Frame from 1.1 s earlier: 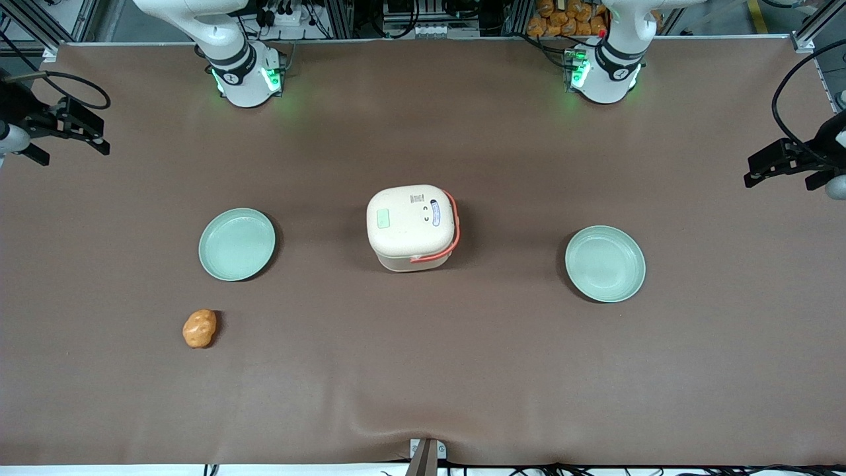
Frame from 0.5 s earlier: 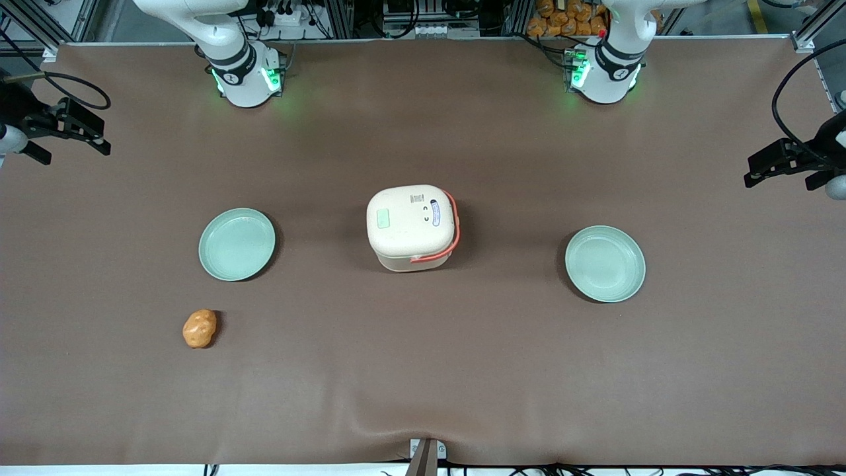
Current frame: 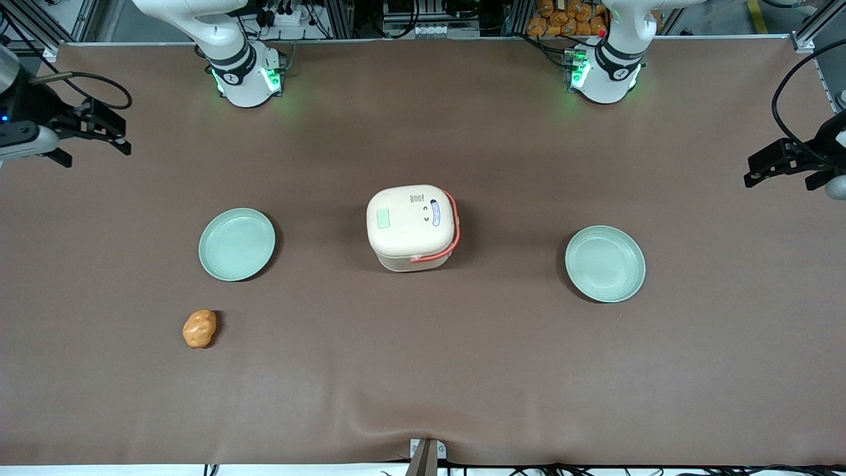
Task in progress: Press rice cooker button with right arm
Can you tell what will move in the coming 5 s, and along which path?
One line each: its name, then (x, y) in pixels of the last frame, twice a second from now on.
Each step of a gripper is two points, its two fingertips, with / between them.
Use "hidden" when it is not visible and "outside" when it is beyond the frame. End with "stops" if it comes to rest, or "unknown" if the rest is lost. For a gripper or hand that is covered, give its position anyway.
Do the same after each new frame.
gripper: (74, 163)/(128, 151) (178, 158)/(207, 152) (307, 182)/(310, 182) (348, 201)/(349, 201) (373, 207)/(374, 207) (383, 215)/(383, 215) (383, 220)/(383, 220) (385, 222)/(385, 222) (385, 222)/(385, 222) (366, 203)/(366, 203) (262, 177)/(295, 177)

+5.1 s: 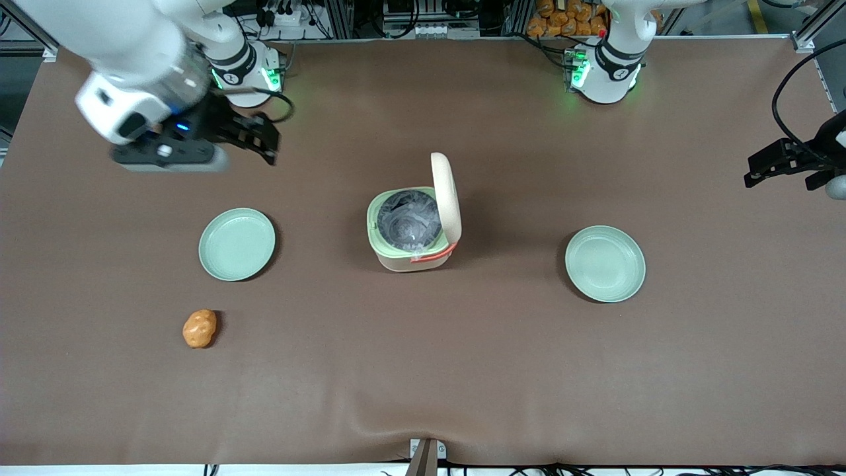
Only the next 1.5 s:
gripper: (228, 162)/(272, 161) (139, 160)/(195, 155) (81, 163)/(135, 155) (65, 159)/(118, 152)

